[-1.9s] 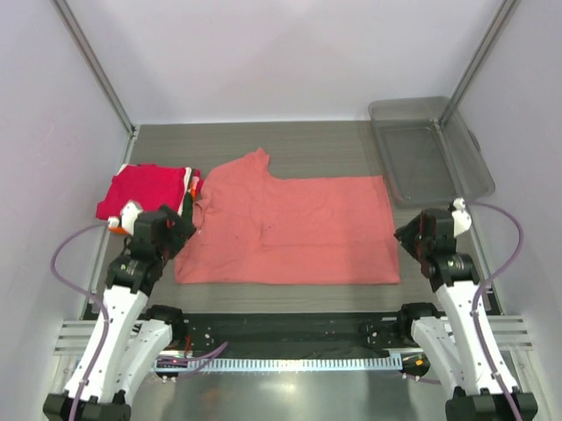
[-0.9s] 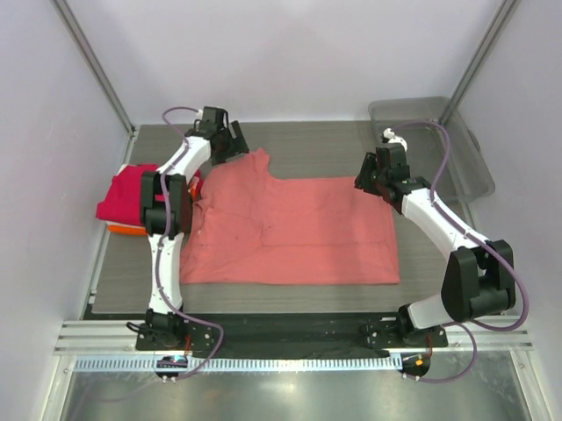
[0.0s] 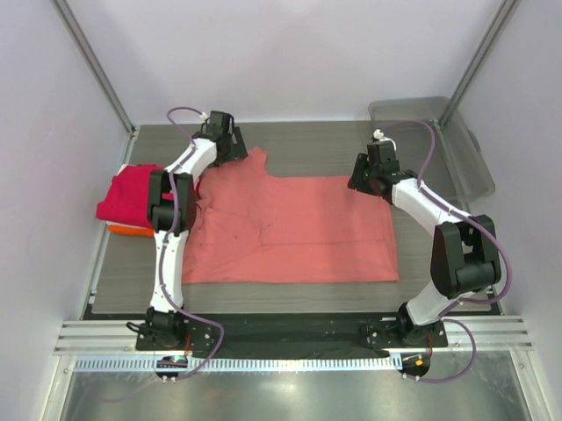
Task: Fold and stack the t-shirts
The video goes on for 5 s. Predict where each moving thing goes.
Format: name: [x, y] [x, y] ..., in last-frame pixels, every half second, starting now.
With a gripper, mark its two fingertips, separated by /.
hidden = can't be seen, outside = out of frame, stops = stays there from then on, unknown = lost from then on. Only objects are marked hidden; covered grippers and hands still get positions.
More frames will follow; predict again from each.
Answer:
robot's left gripper: [219, 165]/[242, 157] [220, 156]/[244, 151] [234, 152]/[255, 148] [245, 156]/[246, 156] [240, 157]/[240, 157] [225, 155]/[225, 155] [222, 157]/[222, 157] [224, 157]/[224, 157] [225, 158]/[225, 158] [230, 156]/[230, 156] [234, 158]/[235, 158]
robot's right gripper: [349, 183]/[360, 186] [349, 182]/[360, 185] [348, 184]/[358, 187] [348, 183]/[358, 185] [353, 173]/[362, 175] [357, 165]/[369, 168] [358, 169]/[369, 172] [357, 169]/[369, 172] [356, 166]/[366, 169] [364, 167]/[364, 167] [367, 171]/[367, 171]

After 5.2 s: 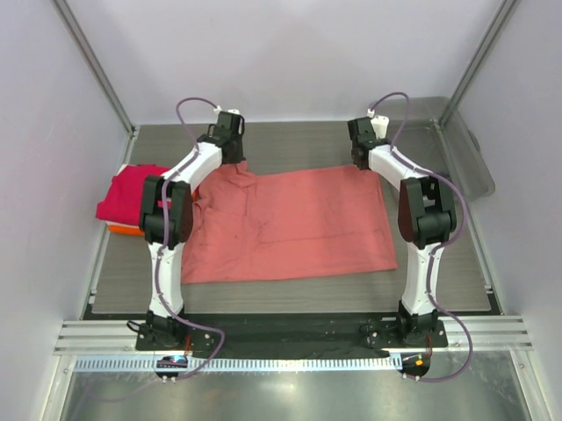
salmon pink t-shirt: [283, 222] [284, 227] [286, 233] [288, 239] stops
robot's left gripper: [236, 159]/[237, 159] [232, 164]/[232, 164] [225, 183]/[226, 183] [226, 197]/[227, 197] [223, 217]/[223, 217] [223, 245]/[246, 247] [209, 227]/[238, 220] [213, 231]/[237, 222] [206, 231]/[230, 218] [201, 224]/[227, 211] [204, 233]/[228, 222]
robot's right gripper: [370, 165]/[370, 165] [374, 173]/[374, 173] [380, 179]/[381, 179] [385, 190]/[385, 191] [390, 204]/[390, 204] [390, 218]/[408, 229] [361, 211]/[371, 215] [365, 215]/[368, 216] [378, 211]/[382, 213] [312, 199]/[327, 202] [235, 235]/[248, 230]

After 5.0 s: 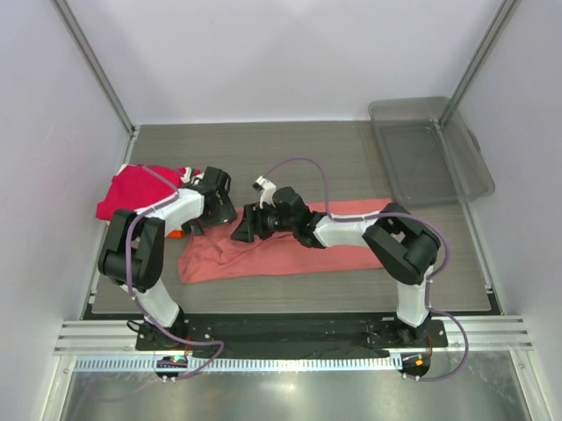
robot's left gripper: [204, 233]/[228, 222] [205, 232]/[229, 221] [205, 230]/[230, 220] [204, 230]/[229, 220] [204, 230]/[229, 220] [204, 230]/[229, 220] [204, 230]/[229, 220] [204, 230]/[229, 220] [203, 230]/[229, 220] [210, 231]/[238, 222] [215, 245]/[244, 236]
robot's right gripper: [233, 236]/[245, 231] [225, 250]/[235, 244] [255, 290]/[261, 281] [226, 251]/[241, 243] [217, 259]/[231, 251] [221, 312]/[226, 299] [229, 258]/[240, 245] [226, 257]/[235, 246] [265, 293]/[271, 281] [286, 259]/[299, 252] [361, 242]/[361, 242]

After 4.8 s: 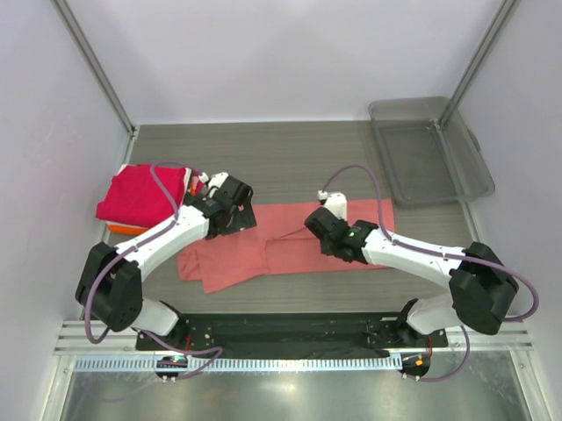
salmon pink t-shirt: [284, 240] [284, 239] [286, 237] [283, 235] [282, 230] [282, 228] [282, 228] [282, 225] [289, 215] stops
robot's left gripper: [218, 232]/[247, 224] [216, 243]/[244, 235] [238, 210]/[264, 204] [270, 177]/[296, 175] [253, 156]/[279, 151] [243, 167]/[269, 160] [229, 177]/[253, 168] [239, 160]/[256, 151] [245, 147]/[262, 133] [225, 170]/[248, 157] [227, 265]/[254, 257]
robot's right gripper: [329, 243]/[333, 243] [365, 246]/[365, 246] [337, 260]/[337, 260] [258, 271]/[258, 271] [312, 188]/[321, 189] [306, 168]/[321, 173] [295, 157]/[307, 160] [302, 155]/[302, 155] [320, 140]/[328, 146] [326, 162]/[338, 170] [329, 266]/[341, 270]

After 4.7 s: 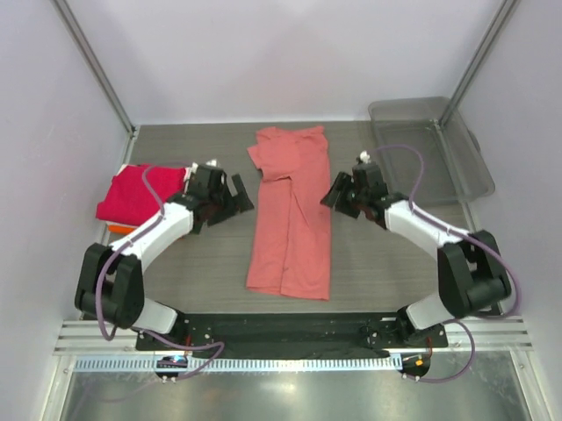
salmon pink t-shirt: [292, 211] [292, 212] [292, 212] [293, 217] [292, 208] [292, 191] [292, 188] stops
robot's left gripper: [227, 217]/[253, 206] [231, 281]/[255, 274] [246, 281]/[258, 277] [263, 296]/[263, 296] [261, 282]/[261, 282] [257, 216]/[257, 216] [263, 194]/[263, 194] [259, 188]/[259, 188] [251, 188]/[269, 171] [250, 225]/[268, 215] [254, 233]/[267, 226]
robot's right gripper: [323, 201]/[337, 207] [324, 280]/[336, 283] [324, 293]/[325, 293] [332, 289]/[332, 289] [337, 275]/[337, 275] [331, 205]/[331, 205] [326, 189]/[326, 189] [328, 181]/[328, 181] [316, 169]/[337, 179] [333, 197]/[348, 204] [328, 221]/[336, 225]

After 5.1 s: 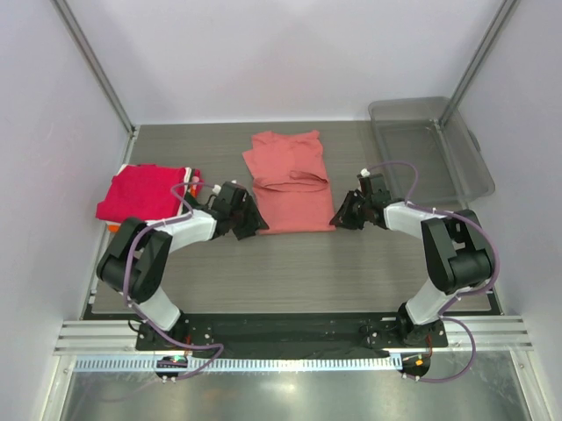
salmon pink t-shirt: [292, 183] [292, 183] [290, 186] [292, 214] [293, 214] [294, 204] [292, 196] stops
stack of folded shirts with red top: [151, 200] [151, 200] [151, 200] [151, 200] [151, 200] [151, 200] [151, 200] [151, 200] [151, 200] [151, 200] [176, 197]
robot's left gripper: [256, 233]/[267, 226] [265, 229]/[266, 229] [263, 225]/[263, 225] [268, 264]/[268, 264] [264, 238]/[265, 238] [258, 192]/[259, 192] [250, 182]/[267, 168] [232, 189]/[255, 176] [206, 188]/[223, 188] [190, 192]/[198, 194] [211, 196]/[211, 196]
robot's right gripper: [331, 223]/[333, 224] [331, 226]/[331, 226] [333, 223]/[333, 223] [343, 244]/[344, 244] [348, 215]/[348, 215] [336, 177]/[336, 177] [319, 158]/[339, 170] [325, 164]/[343, 172] [322, 181]/[336, 187] [321, 182]/[335, 188] [324, 184]/[338, 192]

